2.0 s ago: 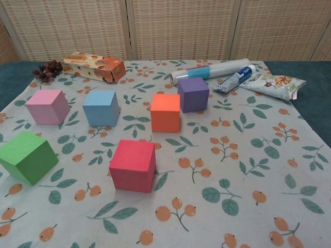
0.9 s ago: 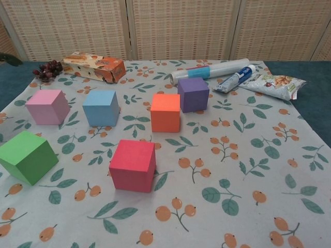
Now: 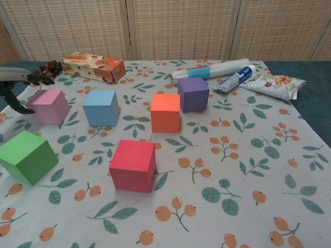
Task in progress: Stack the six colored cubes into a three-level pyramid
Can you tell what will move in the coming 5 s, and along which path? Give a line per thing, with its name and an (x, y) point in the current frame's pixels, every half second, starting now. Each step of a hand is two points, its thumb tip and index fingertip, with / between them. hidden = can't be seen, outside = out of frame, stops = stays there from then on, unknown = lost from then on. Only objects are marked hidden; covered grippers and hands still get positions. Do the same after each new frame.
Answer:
pink cube: (48, 107) (53, 104) (68, 105) (73, 107) (75, 107) stops
left robot hand: (35, 112)/(54, 83) (44, 107)/(55, 87) (61, 109)/(72, 88) (66, 111)/(78, 90) (68, 111)/(80, 90) (70, 112)/(81, 91) (70, 112)/(83, 89) (63, 109)/(82, 77) (38, 94)/(58, 58) (11, 101)/(35, 66) (7, 108)/(34, 71)
right robot hand: outside outside outside outside outside outside outside outside (311, 84)/(301, 35) (219, 112)/(190, 64) (181, 120)/(157, 82)

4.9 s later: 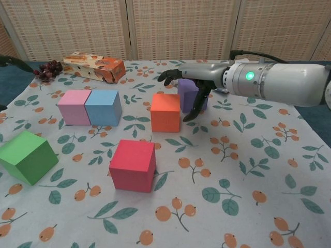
orange cube: (165, 113) (161, 110) (153, 107) (140, 106) (132, 108) stops
left robot hand: (7, 108)/(34, 71) (6, 108)/(34, 71) (6, 109)/(33, 72) (5, 110)/(33, 73) (5, 111)/(33, 74) (5, 112)/(33, 75) (6, 113)/(34, 76) (6, 113)/(34, 76) (10, 113)/(38, 79) (26, 94)/(46, 64) (51, 101)/(69, 73)
right robot hand: (183, 120)/(158, 81) (171, 118)/(153, 86) (158, 115)/(144, 89) (144, 114)/(131, 88) (136, 116)/(123, 91) (135, 116)/(122, 91) (134, 116)/(121, 91) (133, 116)/(118, 87) (134, 117)/(116, 81) (165, 84)/(143, 42) (250, 44)/(235, 0)

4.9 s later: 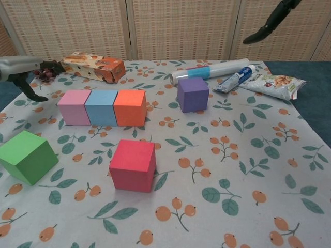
pink cube: (76, 107) (76, 107) (87, 107) (98, 107) (103, 107) stops
light blue cube: (103, 107) (103, 107) (114, 107) (124, 108) (129, 108) stops
orange cube: (130, 108) (130, 108) (140, 108) (151, 108) (156, 108) stops
green cube: (27, 157) (27, 157) (27, 157) (27, 157) (27, 157) (27, 157) (27, 157) (27, 157) (29, 153) (41, 111) (74, 75)
left robot hand: (48, 100)/(65, 71) (62, 105)/(83, 78) (73, 105)/(94, 78) (84, 105)/(105, 77) (86, 102)/(103, 74) (52, 95)/(73, 65) (9, 127)/(50, 93) (0, 156)/(43, 120) (6, 159)/(41, 129) (25, 117)/(48, 90) (61, 78)/(75, 55)
right robot hand: (243, 42)/(228, 0) (275, 50)/(264, 0) (282, 50)/(269, 0) (290, 49)/(275, 0) (298, 49)/(283, 0) (319, 49)/(303, 0) outside outside outside outside outside

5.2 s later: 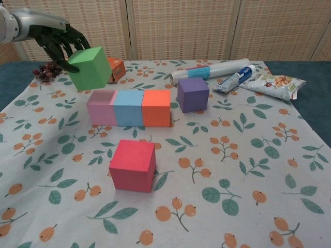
green cube: (90, 69) (102, 79) (110, 84) stops
left robot hand: (79, 70)/(90, 50) (94, 79)/(104, 60) (104, 84)/(113, 65) (106, 86)/(116, 66) (106, 86)/(116, 66) (102, 82)/(115, 57) (91, 68)/(107, 35) (27, 75)/(45, 36) (1, 89)/(21, 48) (0, 91)/(15, 50) (0, 93)/(16, 53)
right robot hand: outside outside outside outside outside outside outside (299, 88)/(271, 36) (227, 94)/(206, 57) (205, 100)/(188, 70) (200, 95)/(187, 73)

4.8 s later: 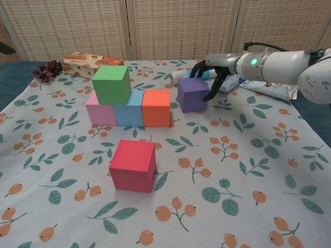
purple cube: (193, 95) (185, 82) (176, 71) (163, 72) (151, 79) (146, 83) (144, 84) (143, 84) stops
left robot hand: (0, 93)/(16, 52) (0, 94)/(16, 53) (0, 96)/(15, 55) (0, 100)/(15, 59) (0, 103)/(18, 63) (0, 105)/(19, 65) (0, 106)/(19, 66) (0, 107)/(20, 67) (0, 108)/(20, 68) stops
right robot hand: (203, 100)/(190, 79) (195, 86)/(183, 64) (186, 75)/(176, 52) (170, 76)/(164, 53) (158, 83)/(153, 61) (153, 86)/(147, 65) (151, 86)/(145, 65) (150, 86)/(144, 66) (149, 87)/(144, 65) stops

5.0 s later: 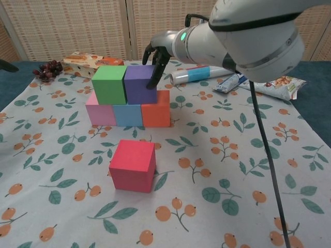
left robot hand: (0, 110)/(19, 70) (0, 110)/(19, 70) (0, 111)/(18, 70) (0, 111)/(18, 70) (0, 112)/(17, 72) (0, 113)/(16, 73) (0, 114)/(17, 74) (0, 119)/(21, 78) (18, 136)/(51, 96) (67, 162)/(110, 121) (108, 177)/(149, 134)
right robot hand: (146, 88)/(143, 65) (145, 89)/(141, 59) (148, 88)/(142, 54) (164, 82)/(157, 48) (164, 83)/(157, 50) (156, 86)/(149, 53) (155, 86)/(148, 53) (185, 70)/(175, 32) (250, 50)/(239, 7) (304, 44)/(295, 0) outside

